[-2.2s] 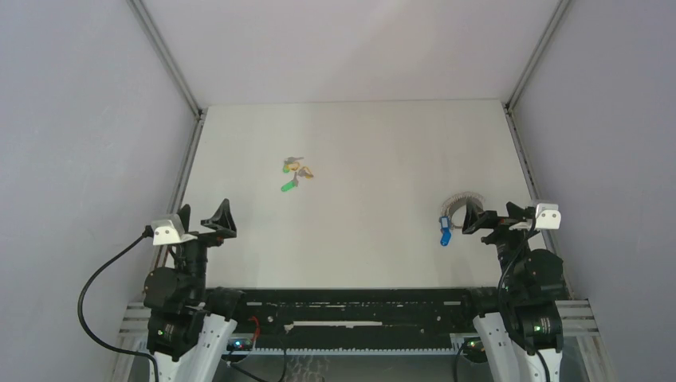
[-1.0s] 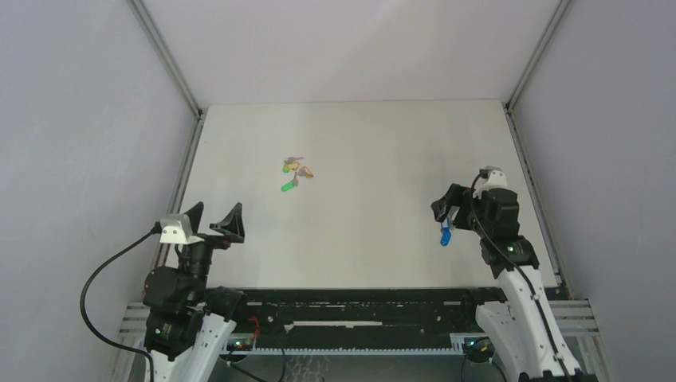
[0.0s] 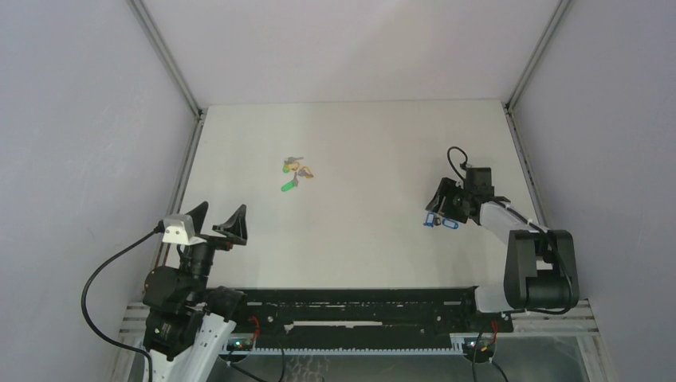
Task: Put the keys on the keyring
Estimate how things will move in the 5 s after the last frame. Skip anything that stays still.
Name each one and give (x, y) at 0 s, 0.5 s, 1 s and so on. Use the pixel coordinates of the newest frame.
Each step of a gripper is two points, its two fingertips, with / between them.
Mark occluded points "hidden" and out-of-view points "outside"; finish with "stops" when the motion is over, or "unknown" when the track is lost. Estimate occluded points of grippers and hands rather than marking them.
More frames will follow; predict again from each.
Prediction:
large metal keyring with blue-tagged keys: (453, 211) (431, 214) (431, 214) (431, 214) (426, 214) (416, 219) (407, 228) stops
robot's left gripper: (209, 200)/(243, 203) (211, 200)/(245, 204) (212, 200)/(246, 204) (213, 200)/(247, 205) (213, 200)/(247, 205) (214, 200)/(248, 205) (256, 202)/(283, 207) (288, 212)/(309, 215) (300, 213)/(321, 217) stops
robot's right gripper: (427, 208)/(443, 214) (397, 228)/(414, 229) (399, 205)/(417, 203) (407, 208)/(418, 207) (409, 213)/(414, 211) (391, 224)/(392, 224) (393, 241)/(395, 240) (393, 234)/(402, 231) (390, 231)/(396, 229) (390, 235)/(396, 234) (392, 237)/(397, 235)

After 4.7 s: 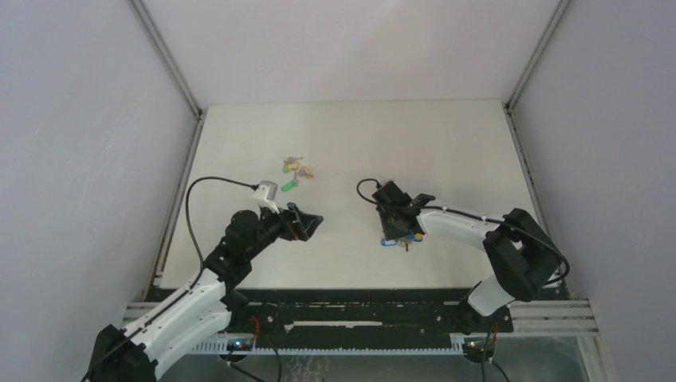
large metal keyring with blue-tagged keys: (407, 229) (406, 227) (395, 222) (367, 224) (349, 220) (352, 226) (353, 229) (352, 231) (349, 233) (346, 233) (345, 229)
robot's left gripper: (300, 213)/(321, 217) (300, 213)/(322, 217) (299, 210)/(321, 216) (298, 200)/(320, 208) (314, 198)/(332, 212) (324, 200)/(337, 218) (335, 213)/(341, 224) (343, 216)/(345, 224) (346, 220)/(347, 226) (347, 224)/(347, 224) (346, 218)/(346, 218)
robot's right gripper: (389, 236)/(394, 234) (394, 235)/(396, 235) (390, 223)/(391, 223) (366, 211)/(366, 211) (354, 210)/(354, 210) (352, 214)/(352, 213) (350, 218)/(350, 218) (347, 220)/(347, 219) (346, 221)/(346, 221) (346, 221)/(346, 221) (354, 221)/(354, 215)

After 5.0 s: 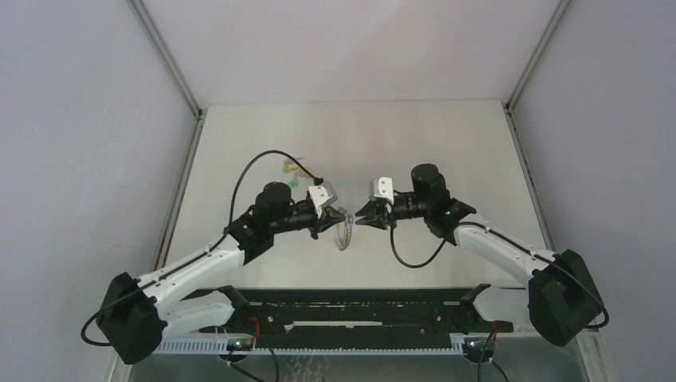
large metal keyring with blue-tagged keys: (344, 229) (347, 233) (345, 235) (344, 238) (345, 245) (344, 245) (343, 243) (347, 237) (353, 231) (354, 226) (356, 225)
robot's left gripper: (345, 217)/(345, 217) (339, 219)/(339, 219) (340, 230)/(340, 230) (343, 229)/(343, 229) (345, 227)/(345, 227) (346, 226)/(346, 226) (348, 226)/(348, 226) (342, 213)/(345, 225) (297, 181)/(314, 193) (275, 180)/(294, 184) (281, 173)/(293, 174)
robot's right gripper: (356, 220)/(356, 214) (359, 220)/(359, 207) (351, 224)/(350, 215) (348, 229)/(346, 223) (347, 229)/(346, 226) (346, 229)/(346, 226) (347, 227)/(347, 227) (351, 224)/(351, 224) (359, 218)/(359, 218) (362, 212)/(362, 212) (362, 212)/(362, 211)

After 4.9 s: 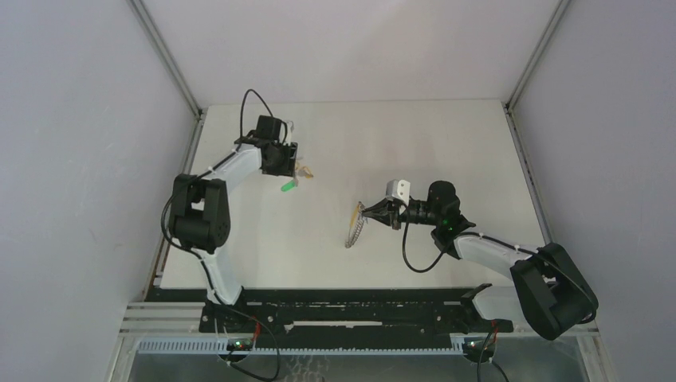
large metal keyring with blue-tagged keys: (356, 225) (356, 225) (355, 226) (355, 227) (354, 229) (353, 232) (351, 228) (348, 232) stops
key with green tag: (290, 184) (290, 184) (297, 200) (322, 221) (328, 226) stops
robot's left gripper: (280, 174)/(294, 175) (289, 177)/(297, 177) (295, 195)/(298, 195) (324, 217)/(327, 217) (319, 211)/(327, 212) (335, 197)/(340, 205) (339, 202)/(341, 213) (346, 212)/(347, 219) (350, 217)/(350, 219) stops
robot's right gripper: (362, 211)/(362, 211) (362, 212)/(362, 211) (361, 214)/(361, 213) (361, 215)/(361, 214) (361, 216)/(361, 216) (359, 219)/(359, 219) (356, 214)/(355, 213) (353, 217)/(353, 217) (351, 220)/(351, 219) (351, 221)/(350, 218) (354, 221)/(354, 214)

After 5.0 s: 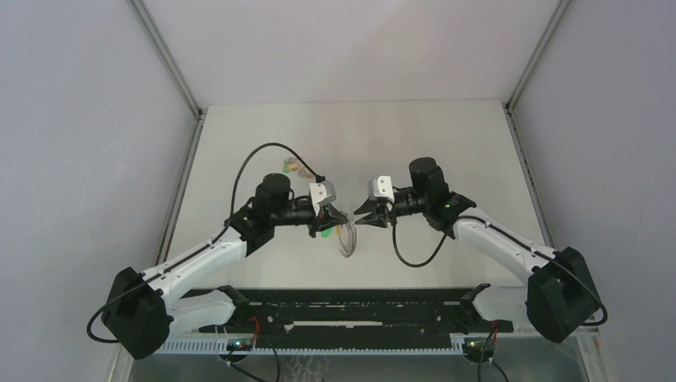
large metal keyring with blue-tagged keys: (348, 235) (347, 233) (348, 236) (349, 239) (348, 239) (348, 238) (348, 237) (363, 236) (370, 238) (372, 231) (373, 230)
robot's left gripper: (348, 220)/(348, 220) (346, 225)/(346, 225) (346, 226)/(346, 226) (346, 226)/(346, 226) (347, 226)/(347, 226) (347, 226)/(347, 226) (346, 215)/(348, 219) (334, 203)/(341, 213) (325, 213)/(334, 220) (329, 214)/(337, 221) (330, 219)/(336, 227)
robot's right gripper: (354, 222)/(353, 214) (351, 223)/(350, 217) (347, 224)/(346, 220) (348, 226)/(347, 224) (348, 227)/(347, 225) (347, 228)/(347, 226) (348, 227)/(348, 226) (363, 225)/(363, 225) (371, 230)/(372, 230) (373, 223)/(374, 222) (375, 222)/(375, 222)

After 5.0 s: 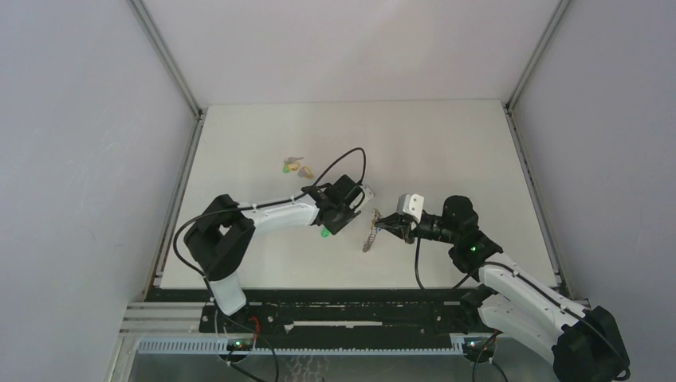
key with green tag: (328, 226) (328, 226) (328, 226) (325, 225) (324, 223) hidden (340, 219) (341, 215) stops
robot's left gripper: (330, 219)/(336, 227) (336, 221)/(339, 225) (335, 222)/(336, 223) (334, 218)/(334, 218) (330, 212)/(330, 212) (335, 216)/(335, 216) (343, 208)/(343, 208) (341, 203)/(341, 203) (335, 204)/(337, 205) (335, 194)/(341, 196) (342, 204)/(347, 207)

